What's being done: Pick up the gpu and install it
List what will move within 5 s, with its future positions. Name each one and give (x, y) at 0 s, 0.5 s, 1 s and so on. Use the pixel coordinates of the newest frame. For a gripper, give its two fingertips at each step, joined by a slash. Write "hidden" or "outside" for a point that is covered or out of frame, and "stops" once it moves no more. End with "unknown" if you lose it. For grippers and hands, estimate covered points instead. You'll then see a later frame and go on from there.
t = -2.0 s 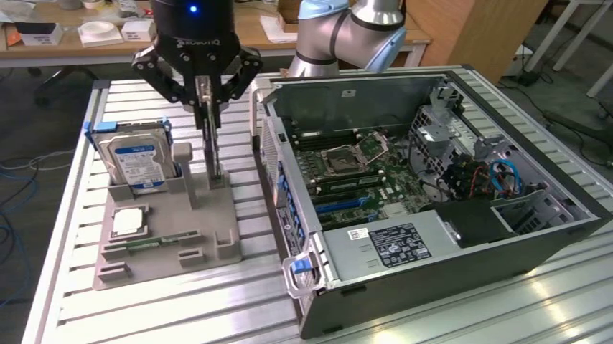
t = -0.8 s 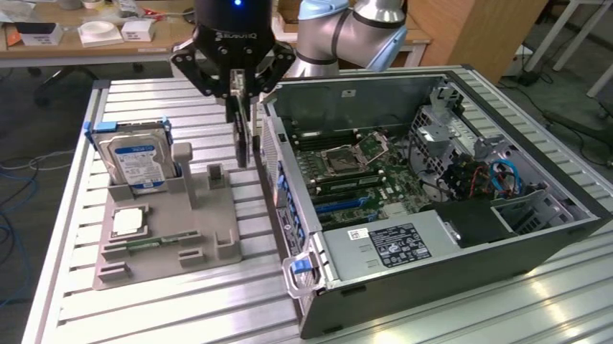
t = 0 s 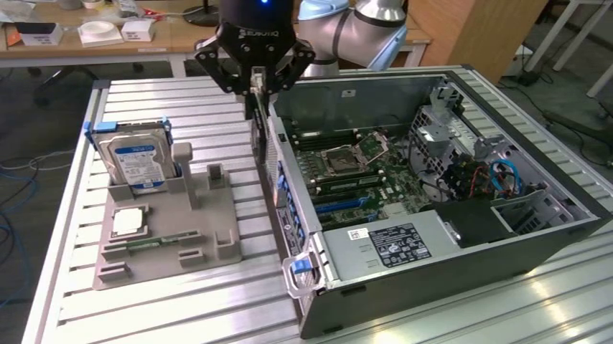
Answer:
graphics card: (261, 117) (273, 115) (286, 113) (300, 112) (315, 110) (331, 108) (345, 106) (357, 104) (371, 103) (385, 101) (396, 99)
gripper: (262, 118)/(249, 119) (273, 116)/(261, 117) (286, 114)/(274, 115) (300, 112)/(288, 113) (315, 110)/(304, 111) (331, 109)/(320, 109) (345, 107)/(334, 108) (359, 105)/(349, 106) (373, 104)/(362, 105) (386, 102)/(376, 103) (398, 101)/(388, 102)

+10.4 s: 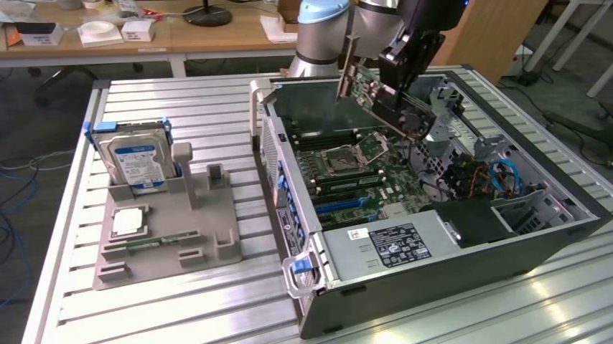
graphics card: (387, 102) (386, 103) (386, 103) (385, 104) (385, 105) (384, 105) (384, 106) (383, 107) (383, 108) (383, 110) (382, 117)
gripper: (394, 104)/(388, 108) (394, 104)/(389, 109) (393, 106)/(389, 111) (392, 108)/(388, 113) (392, 108)/(389, 113) (393, 108)/(390, 114) (392, 108)/(390, 114) (391, 109)/(390, 115) (391, 110)/(391, 116) (391, 111)/(392, 117) (391, 119)/(393, 126)

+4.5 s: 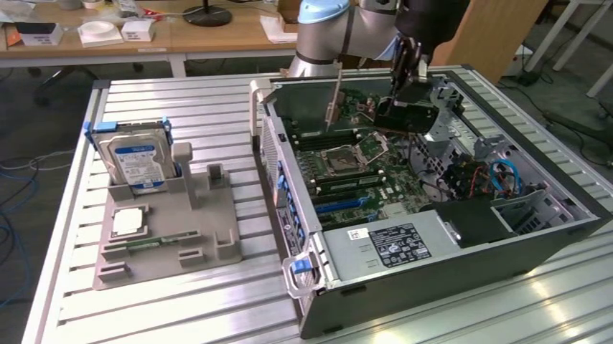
graphics card: (383, 110) (382, 117) (382, 122) (381, 126) (380, 129) (378, 134) (376, 138) (374, 142) (372, 147) (369, 151) (366, 156)
gripper: (391, 111)/(392, 117) (391, 119)/(393, 126) (391, 123)/(393, 130) (389, 126)/(392, 133) (387, 130)/(390, 137) (386, 132)/(390, 140) (384, 136)/(388, 143) (382, 140)/(387, 147) (379, 144)/(383, 151) (377, 148)/(382, 155) (374, 153)/(378, 160)

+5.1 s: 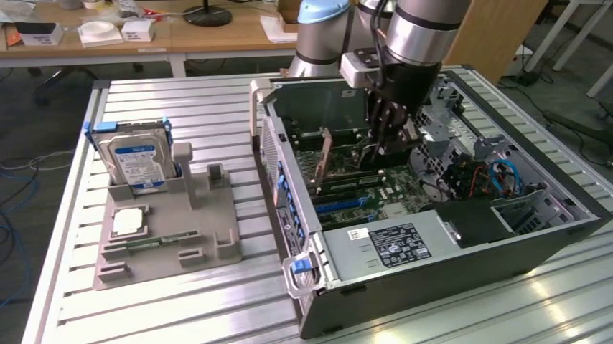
graphics card: (365, 157) (362, 159) (360, 163) (359, 166) (356, 170) (354, 173) (351, 176) (349, 181) (347, 185) stops
gripper: (373, 154)/(377, 161) (368, 157)/(372, 164) (365, 160)/(369, 167) (365, 165)/(369, 173) (364, 170)/(368, 177) (362, 172)/(366, 179) (358, 174)/(362, 182) (352, 178)/(356, 185) (351, 181)/(354, 189) stops

